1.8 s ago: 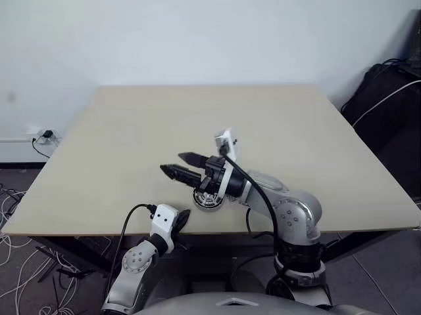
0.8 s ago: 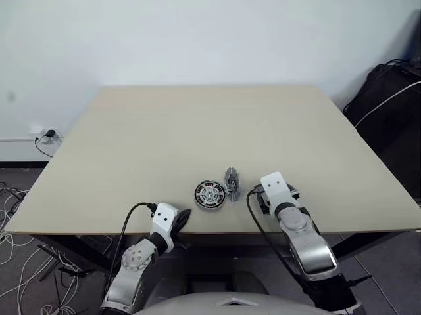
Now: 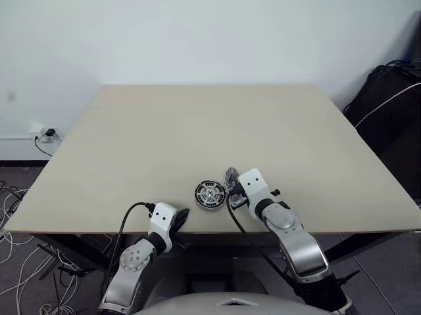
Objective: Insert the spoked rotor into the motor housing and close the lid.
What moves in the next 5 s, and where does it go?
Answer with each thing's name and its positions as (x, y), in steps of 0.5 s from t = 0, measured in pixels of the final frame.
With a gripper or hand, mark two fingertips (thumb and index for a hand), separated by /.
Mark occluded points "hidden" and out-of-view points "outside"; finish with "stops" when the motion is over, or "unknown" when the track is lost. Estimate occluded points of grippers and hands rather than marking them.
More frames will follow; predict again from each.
gray housing lid: (232, 184) (220, 185) (210, 192) (209, 196) (209, 195) (211, 193) hidden (224, 184) stops
right gripper: (234, 191)/(255, 184) (220, 188)/(241, 180) (208, 190)/(228, 182) (205, 190)/(224, 183) (199, 173)/(207, 209) (208, 159)/(213, 202) (210, 154)/(216, 199) (210, 154)/(216, 199) (228, 160)/(227, 194) (236, 180)/(238, 195) (228, 192)/(235, 198)
human hand: outside outside outside outside (296, 171)/(284, 159) (231, 180)/(219, 176) (224, 183)/(216, 179) (306, 219)/(294, 207) outside outside outside

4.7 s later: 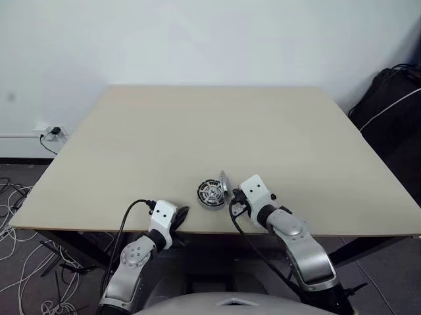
gray housing lid: (224, 184) (219, 186) (212, 190) (212, 192) stops
left gripper: (189, 207)/(186, 245) (188, 207)/(185, 245) (187, 207)/(184, 246) (185, 209)/(183, 248) (185, 210)/(182, 248) (185, 209)/(182, 248) (186, 208)/(183, 246) (186, 207)/(184, 246) (186, 207)/(184, 246) (186, 205)/(184, 244) (189, 201)/(187, 236)
right gripper: (234, 190)/(241, 198) (224, 193)/(231, 198) (213, 192)/(220, 197) (209, 192)/(217, 192) (205, 192)/(215, 182) (202, 195)/(219, 178) (202, 195)/(219, 179) (203, 195)/(218, 181) stops

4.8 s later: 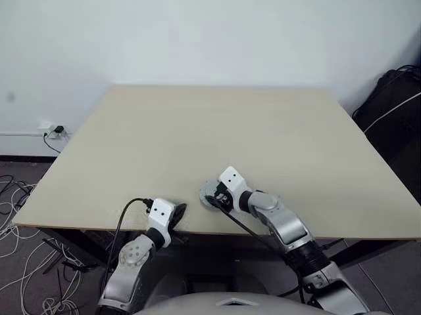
left gripper: (186, 203)/(185, 241) (194, 197)/(191, 228) (202, 191)/(197, 215) (208, 186)/(202, 205) (208, 189)/(202, 210) (208, 190)/(202, 211) (209, 190)/(203, 211) (207, 189)/(201, 210) (205, 189)/(199, 210) stops
right gripper: (205, 196)/(220, 182) (205, 196)/(220, 183) (205, 197)/(220, 183) (205, 197)/(220, 183) (219, 213)/(237, 200) (229, 193)/(247, 193) (220, 193)/(232, 200) (218, 193)/(228, 205) (217, 195)/(225, 207) (216, 199)/(221, 210) (217, 201)/(222, 211)

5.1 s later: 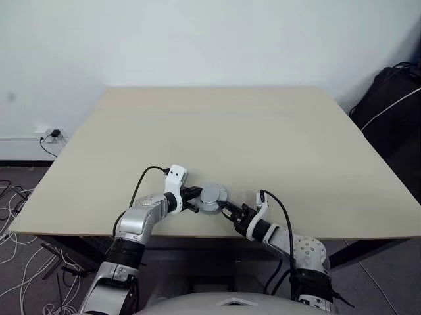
round gray motor housing: (212, 199) (211, 196) (212, 184) (207, 187) (201, 194) (198, 199) (197, 198) (198, 199) (182, 176) (175, 159) (175, 161)
gray housing lid: (212, 196) (211, 193) (212, 180) (207, 183) (201, 190) (198, 196) (197, 194) (198, 196) (182, 173) (175, 156) (175, 158)
left gripper: (203, 190)/(198, 211) (180, 186)/(184, 207) (187, 197)/(184, 207) (191, 197)/(187, 208) (195, 194)/(190, 208) (197, 191)/(192, 209) (196, 190)/(192, 207) (196, 192)/(192, 208) (181, 169)/(178, 186) (174, 151)/(173, 167) (175, 152)/(173, 168)
right gripper: (217, 201)/(222, 211) (219, 198)/(222, 208) (220, 186)/(222, 197) (216, 189)/(219, 200) (211, 196)/(215, 206) (208, 201)/(212, 211) (208, 199)/(212, 209) (211, 199)/(214, 209) (217, 193)/(232, 194) (224, 190)/(246, 184) (226, 191)/(250, 184)

